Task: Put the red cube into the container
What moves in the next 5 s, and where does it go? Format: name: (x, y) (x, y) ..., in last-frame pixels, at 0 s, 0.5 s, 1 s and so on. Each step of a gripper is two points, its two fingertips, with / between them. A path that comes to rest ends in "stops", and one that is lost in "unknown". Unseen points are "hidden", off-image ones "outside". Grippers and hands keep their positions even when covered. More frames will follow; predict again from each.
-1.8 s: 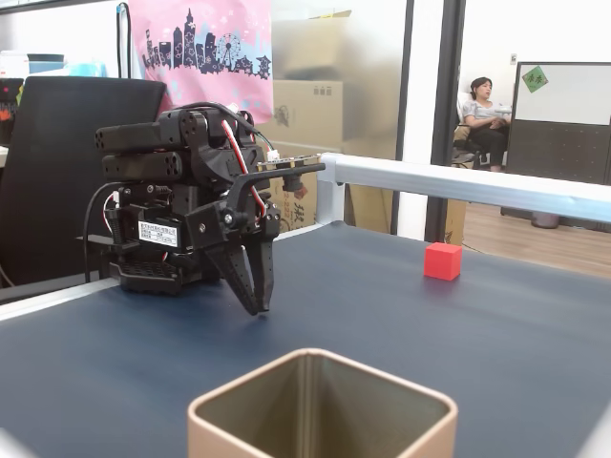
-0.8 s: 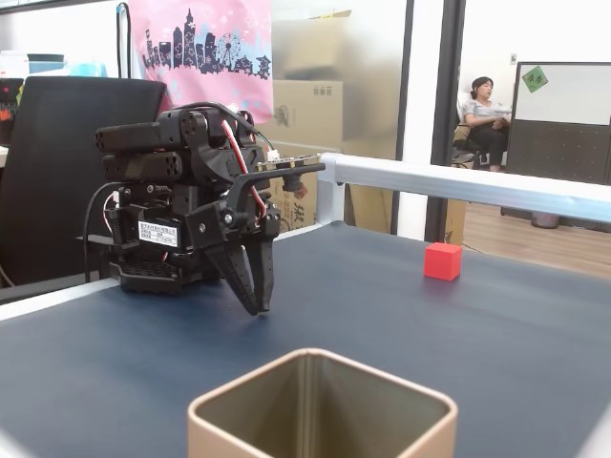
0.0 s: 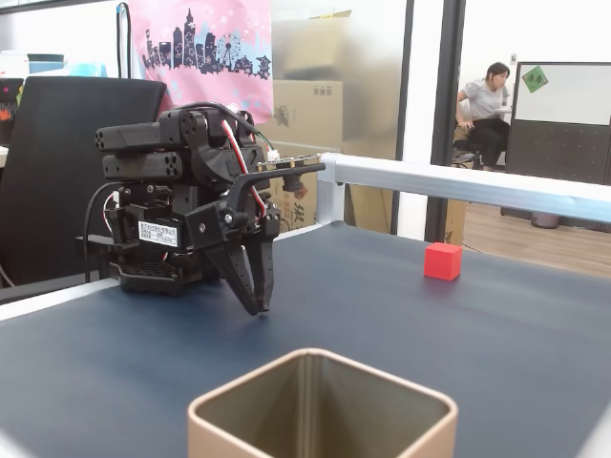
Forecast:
red cube: (443, 260) (443, 260) (443, 260) (443, 260) (443, 260) (443, 260) (443, 260) (443, 260) (443, 260) (448, 245) (457, 219)
black robot gripper: (254, 313)/(265, 309) (254, 313)/(265, 309) (290, 299)/(301, 295) (338, 247)/(348, 244) (386, 214)/(397, 209) (414, 218)/(432, 200) (432, 237)/(456, 209) (440, 255)/(464, 227) (438, 264)/(462, 239) (443, 248)/(464, 227) (451, 219)/(470, 201)

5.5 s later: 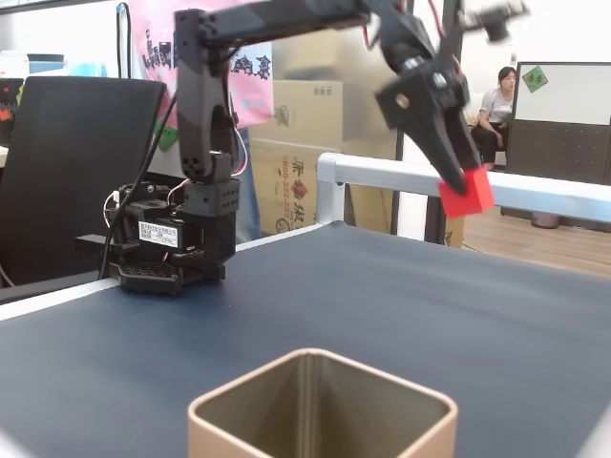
red cube: (466, 193) (392, 185) (346, 220) (321, 278) (298, 328) (306, 340) hidden hidden hidden hidden hidden
black robot gripper: (460, 191)/(475, 175) (370, 177)/(420, 172) (308, 210)/(390, 209) (275, 268)/(372, 266) (246, 317)/(352, 314) (250, 324)/(358, 320) (251, 327)/(419, 295) (252, 326)/(453, 272) (252, 326)/(414, 298) (274, 312)/(378, 298) (301, 295)/(346, 288)

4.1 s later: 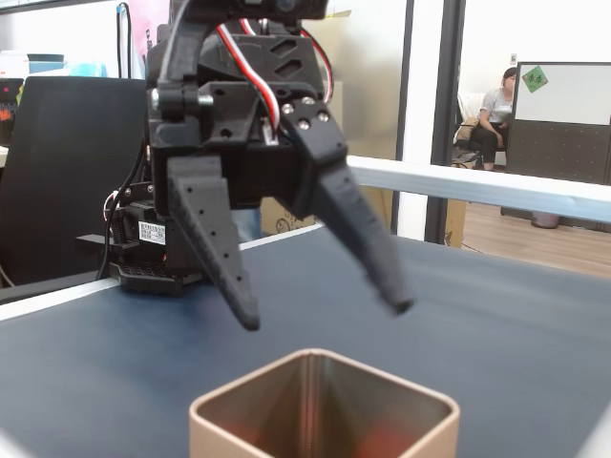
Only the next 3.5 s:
black robot gripper: (252, 325)/(403, 305) (279, 309)/(371, 296) (306, 292)/(340, 286) (293, 296)/(305, 292) (254, 314)/(266, 309) stops

